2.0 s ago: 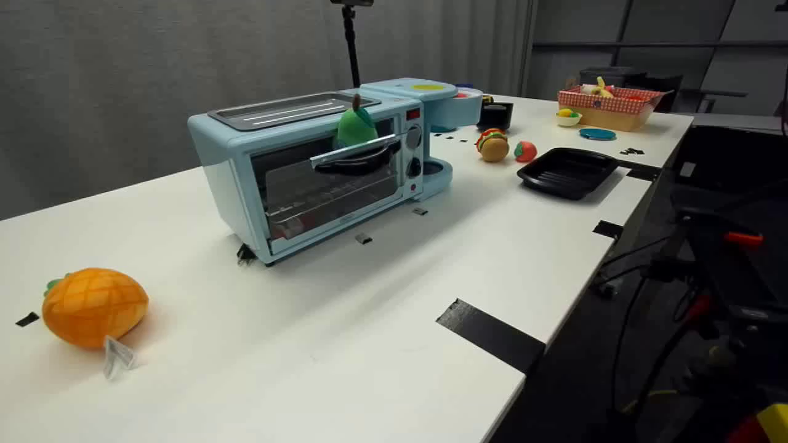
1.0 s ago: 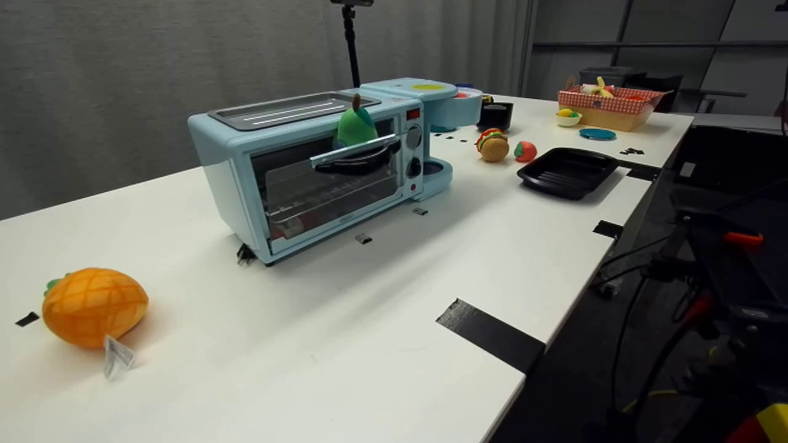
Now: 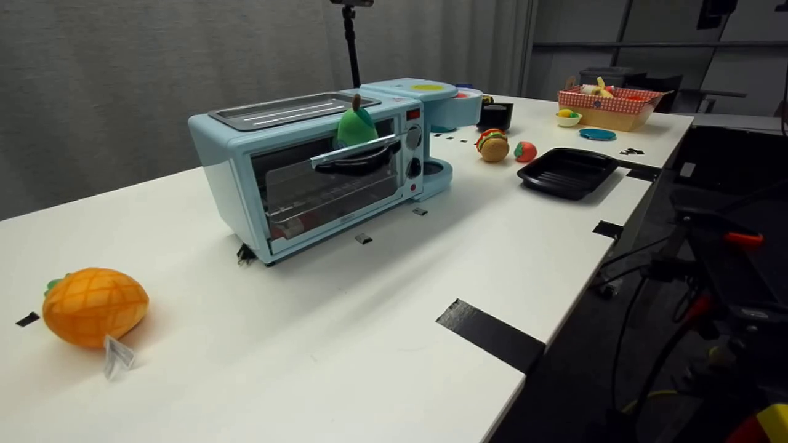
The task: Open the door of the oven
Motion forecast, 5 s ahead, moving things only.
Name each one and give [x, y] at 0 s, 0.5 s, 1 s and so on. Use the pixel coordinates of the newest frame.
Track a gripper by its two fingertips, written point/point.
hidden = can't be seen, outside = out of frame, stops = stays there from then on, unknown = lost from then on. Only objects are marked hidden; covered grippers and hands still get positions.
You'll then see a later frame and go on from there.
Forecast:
gripper: [710, 26]/[721, 15] [670, 75]/[688, 80] [640, 114]/[661, 131] [637, 114]/[657, 130] [616, 96]/[633, 110] [571, 60]/[585, 69] [526, 46]/[536, 48] [469, 52]/[465, 54] [455, 57]/[446, 60] [453, 66]/[441, 69] [412, 79]/[373, 78]

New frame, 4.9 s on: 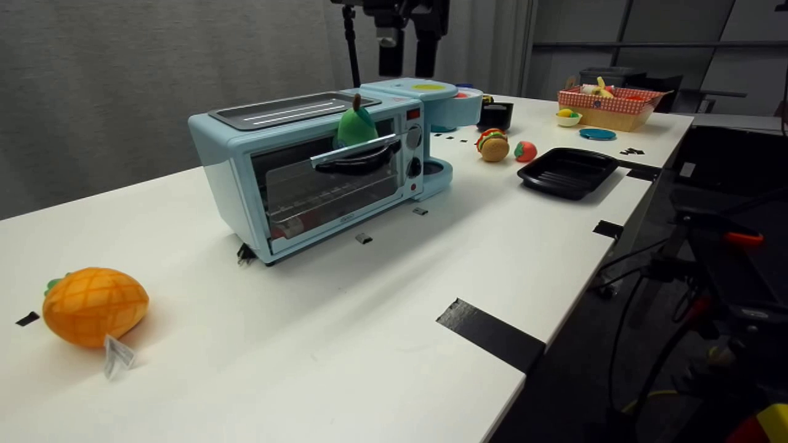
glass oven door with black handle: [340, 186] [340, 186] [340, 186] [340, 186] [340, 186] [339, 184] [339, 185] [348, 197] [357, 209] [363, 220] [367, 231]
green plush pear: [356, 132] [356, 132] [356, 132] [356, 132] [357, 134] [354, 138] [349, 143] [333, 157] [317, 170] stops
gripper: [424, 76]/[394, 76] [392, 96]/[343, 98] [391, 118]/[341, 124] [387, 120]/[337, 126] [371, 128]/[320, 135] [367, 134]/[317, 141] [370, 148]/[321, 157] [381, 183]/[334, 198] [383, 187]/[336, 204] [390, 209]/[344, 230] [396, 225]/[353, 250]

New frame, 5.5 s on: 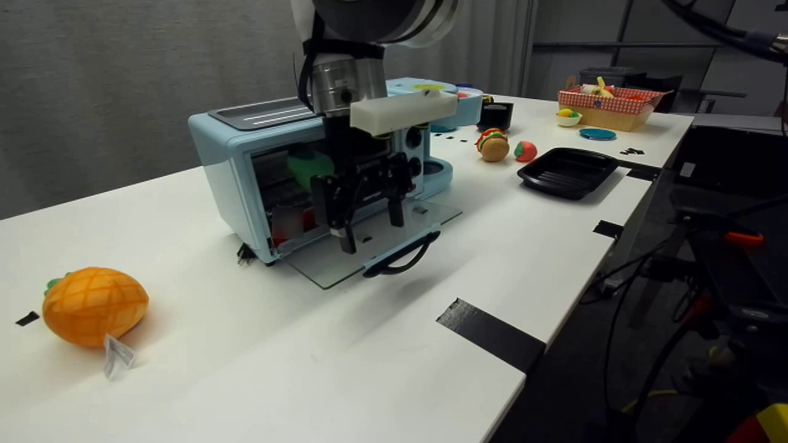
gripper: [397, 227]/[353, 251] [401, 237]/[357, 262] [405, 243]/[359, 268] [409, 240]/[362, 265] [414, 225]/[364, 248] [415, 220]/[364, 243] [419, 228]/[370, 252] [411, 238]/[363, 262] [411, 241]/[363, 266] [410, 239]/[362, 263] [412, 231]/[365, 257]

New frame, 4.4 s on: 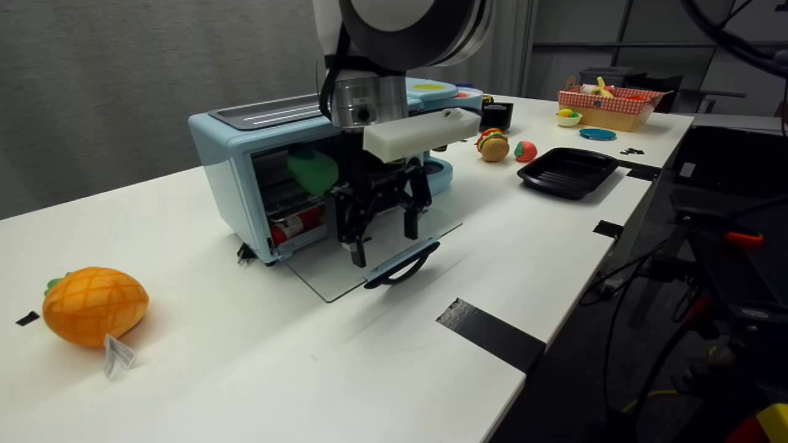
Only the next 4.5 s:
gripper: [410, 240]/[363, 264] [412, 231]/[365, 257] [409, 226]/[362, 253] [400, 214]/[350, 241] [396, 191]/[341, 216] [395, 143]/[334, 160] [400, 91]/[334, 100] stops

